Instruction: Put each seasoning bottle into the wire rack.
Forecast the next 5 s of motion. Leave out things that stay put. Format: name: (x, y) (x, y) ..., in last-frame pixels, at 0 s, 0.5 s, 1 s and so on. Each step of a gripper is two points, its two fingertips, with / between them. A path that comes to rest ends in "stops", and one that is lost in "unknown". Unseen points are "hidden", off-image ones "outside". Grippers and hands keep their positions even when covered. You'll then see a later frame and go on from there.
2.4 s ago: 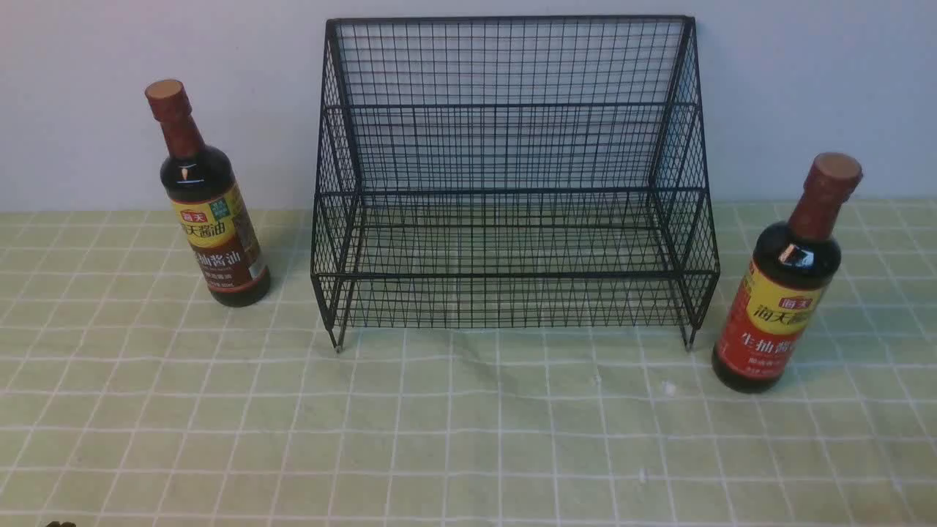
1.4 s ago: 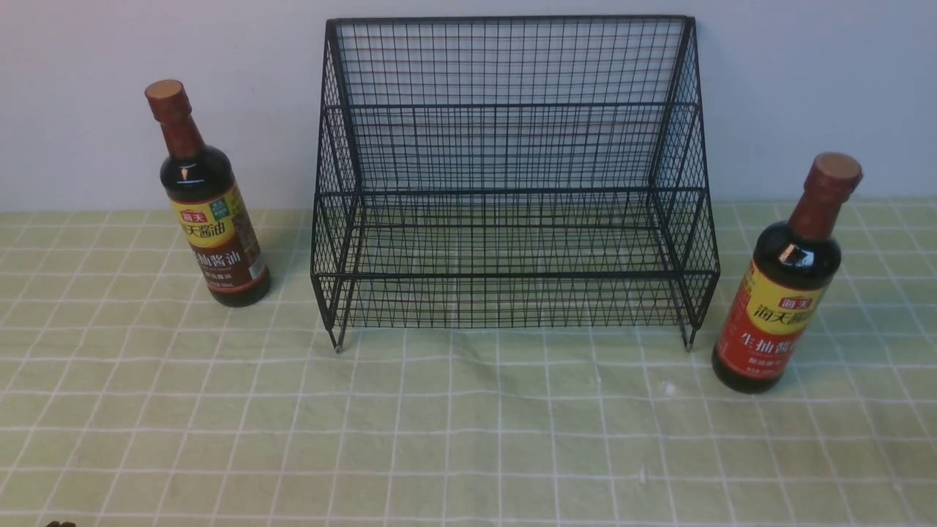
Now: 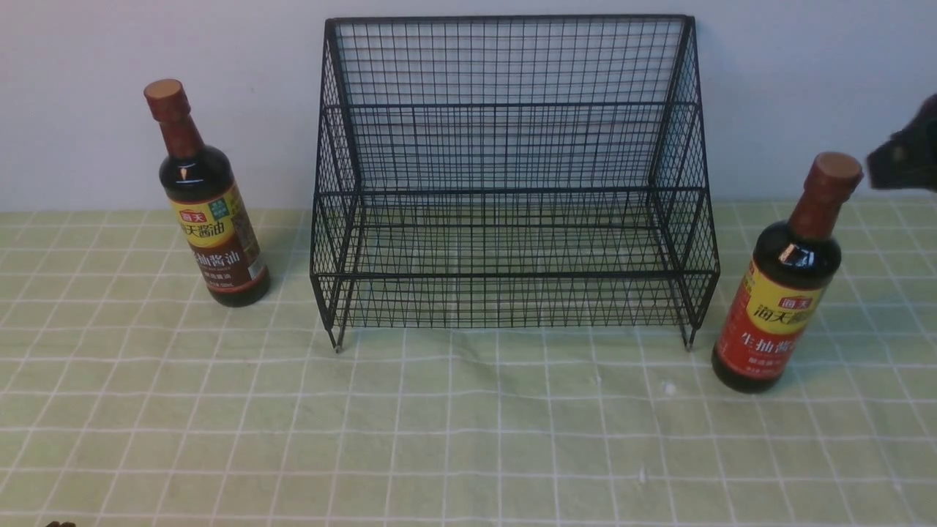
red-label soy sauce bottle: (783, 283) (783, 283) (796, 284) (808, 184) (747, 117) (699, 138) (686, 164) (684, 198) (675, 203) stops
robot's right gripper: (862, 174)/(903, 167) (788, 184)/(862, 170) (779, 210)/(814, 204) (855, 66)/(899, 57) outside outside (678, 60)/(708, 56) (683, 110)/(712, 104) (660, 118)/(694, 115) outside outside

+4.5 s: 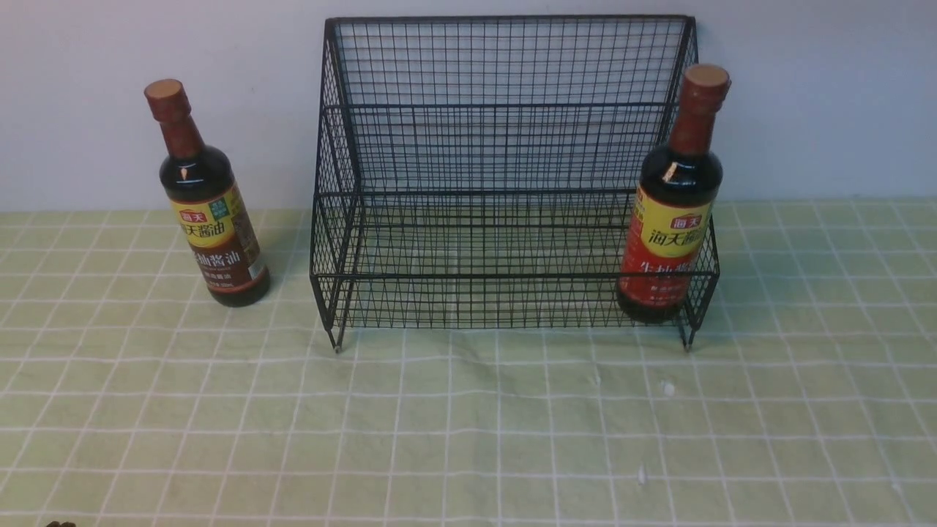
robot's left gripper: outside outside outside outside outside outside outside outside outside outside (87, 90)/(168, 89)

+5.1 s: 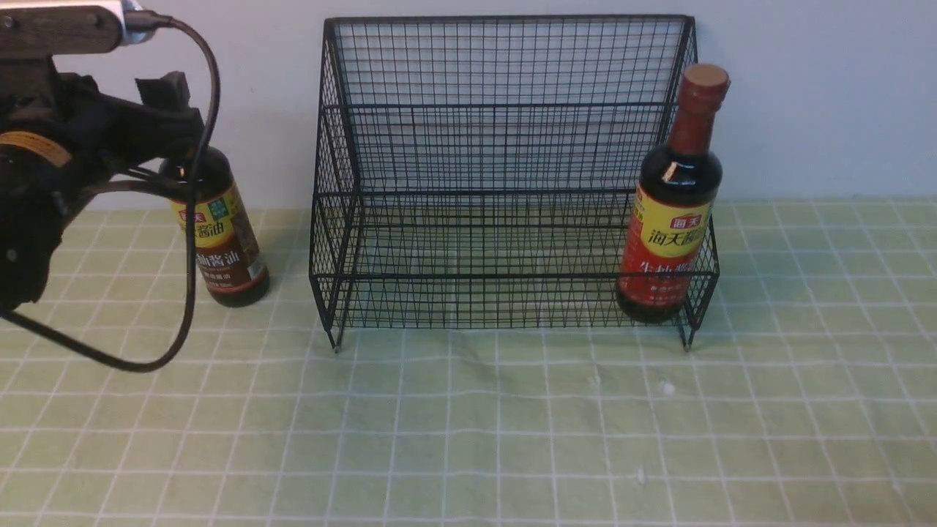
brown-label soy sauce bottle: (208, 203) (208, 203) (173, 134) (172, 72) (304, 41) (359, 105) (373, 152) (383, 160) stops
robot's left gripper: (106, 85)/(184, 84) (153, 111)/(219, 107) (177, 106)/(207, 106) outside outside outside (366, 66)/(394, 69) (337, 48)/(389, 54) outside (65, 183)/(65, 183) outside

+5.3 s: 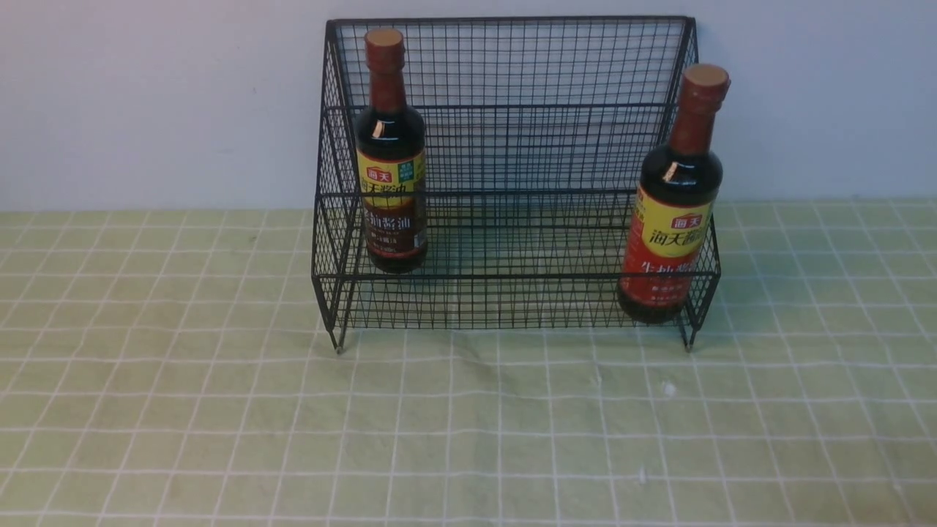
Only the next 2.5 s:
robot's left gripper: outside (26, 518)/(26, 518) outside stops

